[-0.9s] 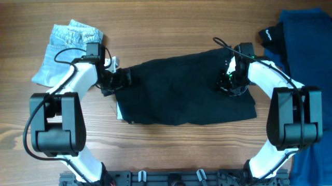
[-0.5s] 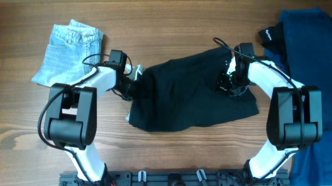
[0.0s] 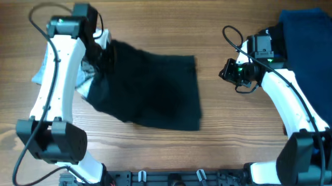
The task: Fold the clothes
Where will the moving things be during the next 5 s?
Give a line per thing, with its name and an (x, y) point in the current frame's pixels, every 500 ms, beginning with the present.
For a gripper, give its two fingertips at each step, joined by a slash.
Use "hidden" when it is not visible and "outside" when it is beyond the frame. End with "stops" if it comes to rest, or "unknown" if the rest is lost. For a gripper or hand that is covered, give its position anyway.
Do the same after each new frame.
black shorts: (146, 87) (163, 86) (165, 85) (166, 85) (187, 86) (194, 88) (181, 76) (86, 44) (81, 50) stops
robot's left gripper: (112, 69)/(113, 69) (162, 69)/(167, 69) (137, 67)/(160, 65) (142, 78)/(146, 78) (146, 86)/(156, 84) (175, 82)/(183, 81) (164, 64)/(164, 63) (73, 43)/(73, 43) (47, 84)/(60, 67) (72, 53)/(72, 53) (75, 73)/(76, 72)
robot's right gripper: (221, 75)/(224, 76) (221, 77)/(224, 78) (212, 76)/(216, 76) (169, 83)/(171, 84) (207, 89)/(210, 90) (212, 93)/(215, 94) (221, 73)/(223, 74) (224, 68)/(226, 69) stops

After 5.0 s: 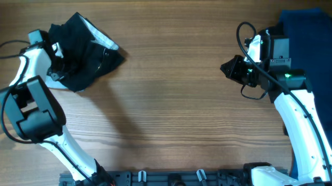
black shorts: (83, 52) (77, 55) stops
robot's left gripper: (75, 73)/(76, 72) (51, 52)/(81, 43) (51, 91)/(85, 83) (51, 91)/(85, 83) (51, 91)/(85, 83) (51, 91)/(85, 83) (51, 91)/(85, 83) (52, 87)/(89, 83) (64, 77)/(101, 81) (83, 94)/(114, 98) (94, 100)/(121, 104)
robot's right gripper: (222, 67)/(224, 68) (219, 55)/(232, 53) (223, 82)/(248, 69) (225, 83)/(253, 69) (229, 104)/(259, 91) (220, 104)/(246, 95) stops

